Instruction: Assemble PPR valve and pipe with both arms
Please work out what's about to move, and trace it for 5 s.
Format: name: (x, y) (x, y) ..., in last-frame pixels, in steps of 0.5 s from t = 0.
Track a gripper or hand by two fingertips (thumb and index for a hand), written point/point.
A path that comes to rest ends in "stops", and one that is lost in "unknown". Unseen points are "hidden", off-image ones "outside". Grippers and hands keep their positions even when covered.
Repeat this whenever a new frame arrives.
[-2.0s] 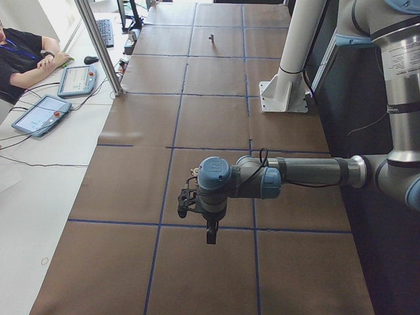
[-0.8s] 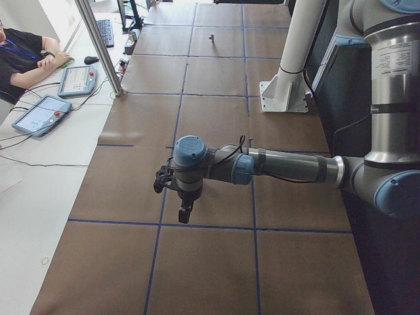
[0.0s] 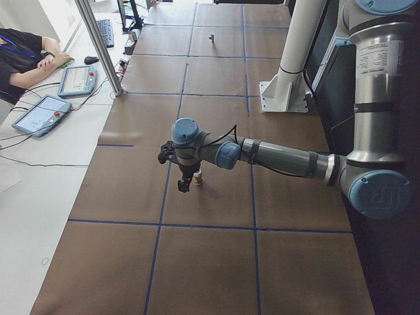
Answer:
white and brass PPR valve: (198, 177) (198, 177) (198, 177) (198, 177) (198, 177) (198, 177) (198, 177) (198, 177) (191, 158) (185, 139) (191, 112)
robot's left gripper: (189, 184)/(197, 166) (194, 175)/(199, 159) (195, 177)/(200, 161) (196, 179)/(201, 163) (197, 181)/(201, 165) (198, 179)/(200, 169) (197, 177)/(199, 170) (197, 175)/(199, 169) (194, 167)/(196, 161) (186, 139)/(187, 133) (193, 103)/(192, 98)

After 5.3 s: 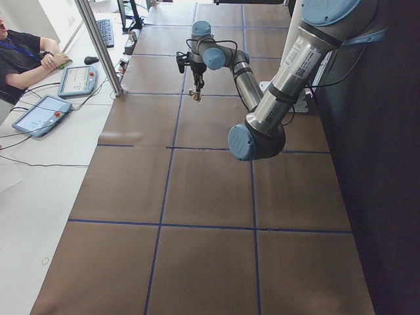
white and brass PPR valve: (196, 94) (199, 92) (203, 91) (207, 89) stops
hand on the left: (43, 66)/(50, 70) (43, 66)/(50, 70) (43, 66)/(50, 71) (43, 66)/(50, 71) (43, 66)/(50, 71) (43, 66)/(50, 71) (42, 66)/(49, 71) (41, 66)/(47, 70) (39, 65)/(44, 69) (37, 65)/(41, 69) (36, 63)/(40, 67)
robot's left gripper: (198, 93)/(197, 88) (200, 83)/(198, 79) (207, 84)/(205, 81) (210, 86)/(208, 83) (211, 87)/(207, 81) (213, 84)/(208, 75) (209, 95)/(210, 84) (196, 121)/(201, 109) (188, 165)/(196, 149) (202, 219)/(207, 197) (205, 224)/(209, 201)
robot's right gripper: (218, 7)/(216, 3) (218, 7)/(216, 3) (218, 7)/(216, 3) (218, 7)/(216, 3) (218, 7)/(216, 3) (218, 7)/(216, 3) (218, 7)/(216, 3) (217, 8)/(215, 3) (217, 7)/(215, 3) (215, 8)/(213, 4) (213, 23)/(211, 18)

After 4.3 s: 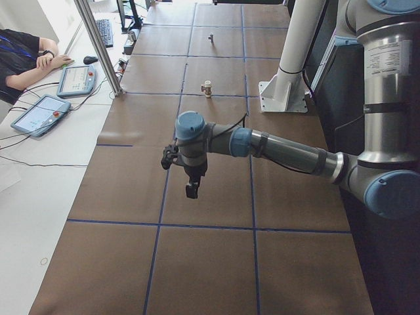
small metal pipe fitting: (211, 38) (211, 38) (211, 38) (211, 38) (211, 38) (210, 38) (209, 41) (205, 52) (202, 62) (203, 69) (205, 74)
green-handled reacher stick: (71, 41) (71, 41) (71, 41) (71, 41) (71, 41) (71, 41) (71, 41) (71, 40) (70, 40) (69, 36) (66, 31)
robot's left gripper: (197, 204)/(204, 183) (205, 225)/(210, 202) (204, 223)/(208, 200) (204, 223)/(208, 200) (204, 223)/(208, 200) (204, 224)/(208, 200) (205, 224)/(208, 200) (207, 227)/(211, 203) stops
robot's right gripper: (216, 7)/(214, 3) (213, 17)/(212, 12) (212, 33)/(211, 27) (213, 39)/(211, 33) (214, 40)/(212, 35) (213, 40)/(212, 38) (209, 41)/(209, 39) (202, 46)/(202, 44) (204, 63)/(205, 61) (206, 74)/(208, 72) (209, 77)/(212, 74)

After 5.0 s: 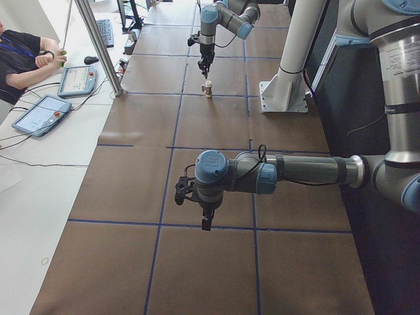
green-handled reacher stick: (66, 31) (51, 27) (40, 24) hidden hidden hidden hidden hidden (28, 2) (26, 6) (24, 9)
hand on the left: (37, 63)/(41, 67) (38, 30)/(43, 28) (37, 7)/(42, 1) (35, 5)/(39, 1) (33, 2)/(36, 0) (31, 2)/(34, 0) (30, 2)/(33, 0) (28, 3)/(31, 0) (27, 4)/(29, 1) (25, 6)/(26, 2) (24, 7)/(22, 4)
hand on the right: (61, 53)/(66, 60) (56, 49)/(62, 53) (53, 47)/(61, 49) (54, 50)/(63, 53) (55, 54)/(66, 56) stops

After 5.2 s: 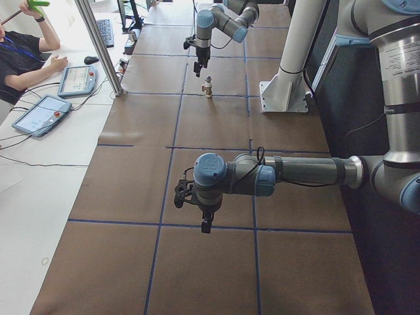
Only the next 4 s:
hand on the left: (23, 8)/(21, 5) (21, 6)/(19, 3) (19, 7)/(17, 3) (17, 9)/(15, 4) (16, 10)/(13, 4) (16, 10)/(11, 4) (15, 10)/(9, 3) (15, 11)/(7, 5) (14, 12)/(7, 7)
robot's left gripper: (208, 228)/(212, 205) (209, 233)/(212, 209) (206, 234)/(209, 210) (202, 232)/(206, 209) (204, 234)/(207, 210) (208, 239)/(211, 215) stops
robot's right gripper: (198, 74)/(204, 66) (184, 50)/(187, 42) (186, 23)/(186, 17) (199, 3)/outside (216, 2)/outside (219, 3)/outside stops

